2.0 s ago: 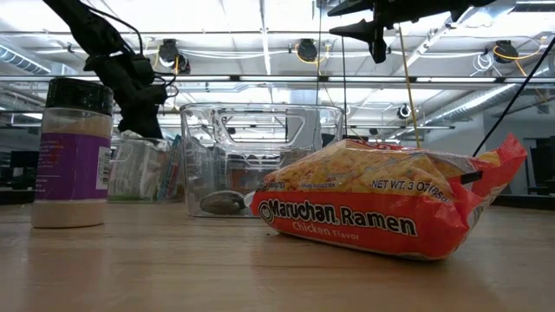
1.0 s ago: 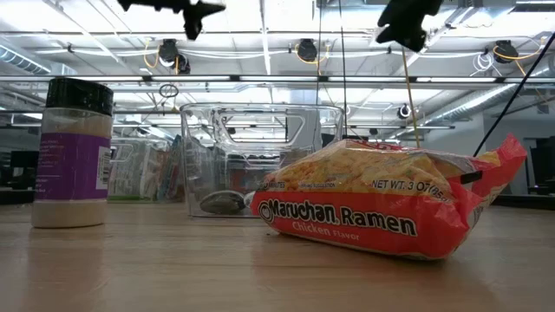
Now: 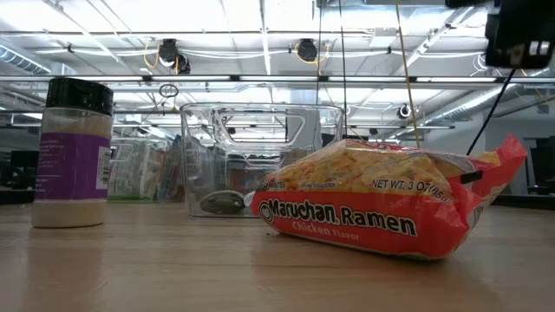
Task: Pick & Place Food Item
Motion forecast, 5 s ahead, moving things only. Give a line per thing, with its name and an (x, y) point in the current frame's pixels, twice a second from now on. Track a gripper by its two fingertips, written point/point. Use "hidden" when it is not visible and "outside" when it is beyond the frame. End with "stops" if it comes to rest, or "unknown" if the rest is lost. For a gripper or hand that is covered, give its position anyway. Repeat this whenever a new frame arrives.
yellow food pouch: hidden hidden hidden hidden hidden hidden (510, 139) (411, 82) (392, 58) (375, 46) (361, 42)
robot's left gripper: outside outside outside outside outside outside outside outside outside stops
robot's right gripper: (500, 17)/(496, 48) outside outside outside outside outside (447, 66)/(447, 66) (372, 13)/(372, 13) (359, 1)/(359, 1) outside outside

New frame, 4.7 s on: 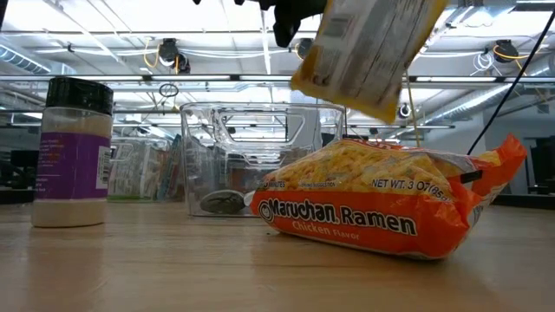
yellow food pouch: (369, 43) (356, 42) (343, 40) (333, 31) (325, 19) (336, 29) (330, 37) (321, 36) (322, 32) (323, 28) (317, 19)
robot's left gripper: (341, 0)/outside outside outside outside outside outside outside outside outside outside outside
robot's right gripper: outside outside outside outside outside/(349, 2) outside (338, 5)/(338, 5) outside outside outside outside

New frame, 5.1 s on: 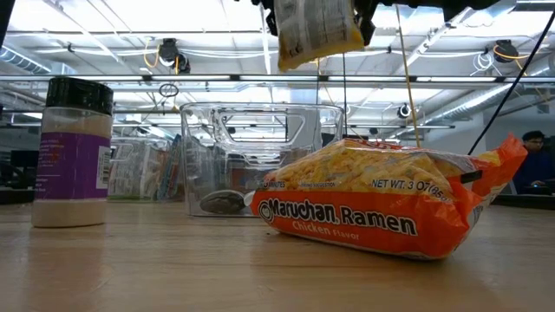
yellow food pouch: (317, 18) (250, 14) (188, 26) (153, 71) (145, 124) (138, 156) (133, 166) (129, 167) stops
robot's left gripper: outside outside outside (157, 49)/(157, 49) (151, 103)/(151, 103) (142, 132)/(142, 132) (138, 141)/(139, 141) (134, 143)/(135, 143) stops
robot's right gripper: outside outside/(329, 0) outside/(330, 6) outside/(330, 8) outside/(330, 8) outside/(330, 14) stops

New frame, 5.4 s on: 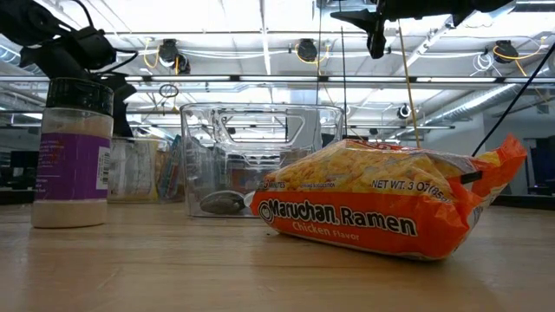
orange Maruchan ramen packet: (384, 198) (384, 198) (384, 198) (384, 198) (384, 198) (384, 198) (384, 198) (384, 198) (382, 196) (379, 194) (358, 137)
robot's left gripper: (132, 143)/(139, 140) (159, 85)/(163, 79) (186, 33)/(185, 20) outside outside outside outside outside outside outside outside
robot's right gripper: outside/(330, 14) outside outside (425, 30)/(419, 57) (499, 36)/(484, 75) (437, 104)/(411, 108) (509, 126)/(466, 112) (488, 187)/(452, 169) (499, 162)/(457, 142) (485, 188)/(445, 165) (404, 62)/(404, 62)

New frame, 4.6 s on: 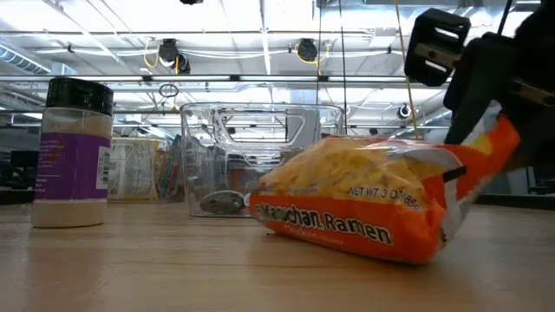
orange Maruchan ramen packet: (379, 193) (352, 124) (325, 54) (305, 30) (295, 29) (291, 28) (292, 28) (293, 28) (295, 29) (298, 33) (289, 46)
robot's left gripper: outside outside outside outside outside outside outside (282, 3)/(282, 3) outside (279, 4)/(281, 3) (280, 8)/outside
robot's right gripper: (461, 179)/(433, 162) (388, 33)/(388, 33) outside outside outside outside outside outside outside outside (291, 0)/(291, 0)

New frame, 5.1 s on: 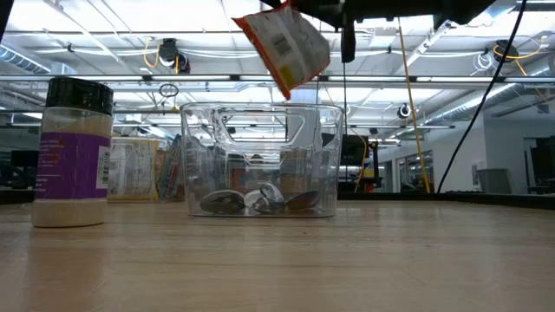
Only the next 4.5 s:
orange Maruchan ramen packet: (286, 49) (285, 43) (291, 42) (293, 39) (252, 40) (201, 41) (186, 68) (254, 21) (232, 27) (149, 70)
robot's left gripper: (280, 7)/outside (277, 15)/(286, 5) (280, 20)/(284, 15) (283, 14)/(283, 14) outside (194, 15)/(195, 14) (184, 48)/(184, 48) (247, 2)/(247, 2) outside (150, 47)/(150, 47)
robot's right gripper: (291, 5)/(291, 5) (291, 6)/(291, 6) outside (290, 1)/(290, 1) outside/(291, 0) outside/(292, 2) outside/(292, 4) outside/(292, 14) outside/(291, 14) outside/(291, 18)

